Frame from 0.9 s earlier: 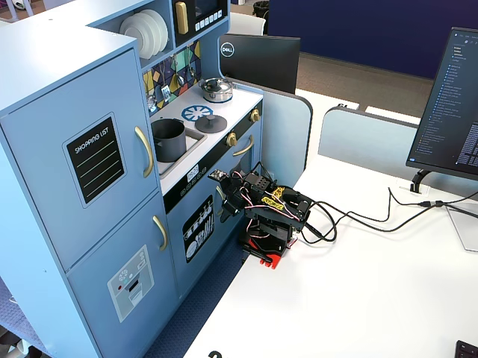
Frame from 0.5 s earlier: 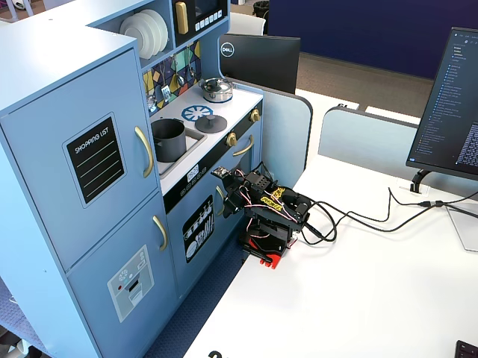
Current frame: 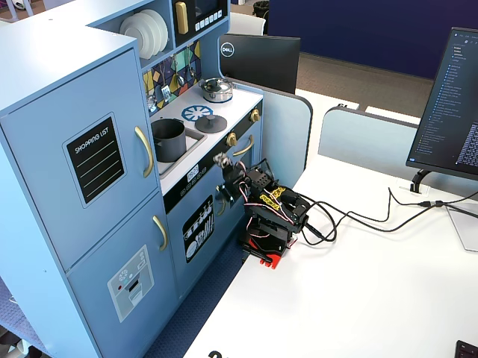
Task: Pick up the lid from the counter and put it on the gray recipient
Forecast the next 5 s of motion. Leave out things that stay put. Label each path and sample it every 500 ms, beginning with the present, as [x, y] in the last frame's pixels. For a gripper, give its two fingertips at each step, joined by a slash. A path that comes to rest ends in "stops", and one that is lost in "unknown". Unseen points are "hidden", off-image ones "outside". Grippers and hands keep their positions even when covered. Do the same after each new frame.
gray pot lid: [211, 124] [211, 124] [211, 124] [211, 124] [211, 124] [211, 124] [212, 123] [212, 122] [197, 109] [178, 108] [167, 118]
black robot gripper: [219, 199]/[217, 199] [214, 156]/[211, 157] [220, 131]/[213, 133] [222, 119]/[213, 122] [221, 118]/[208, 121] [218, 118]/[208, 120] [215, 117]/[207, 119] [212, 115]/[207, 117] [197, 102]/[192, 105] [177, 100]/[173, 104] [166, 111]/[162, 114]

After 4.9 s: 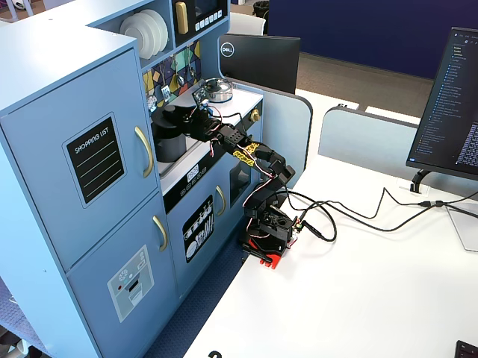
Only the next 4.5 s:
gray pot lid: [167, 117] [166, 122] [167, 128] stops
black robot gripper: [167, 110]/[163, 113] [164, 115]/[161, 119] [164, 122]/[160, 126] [162, 120]/[157, 129] [165, 118]/[157, 132] [184, 120]/[168, 134] [200, 156]/[190, 164] [214, 200]/[211, 201] [222, 218]/[219, 218] [223, 221]/[220, 220]

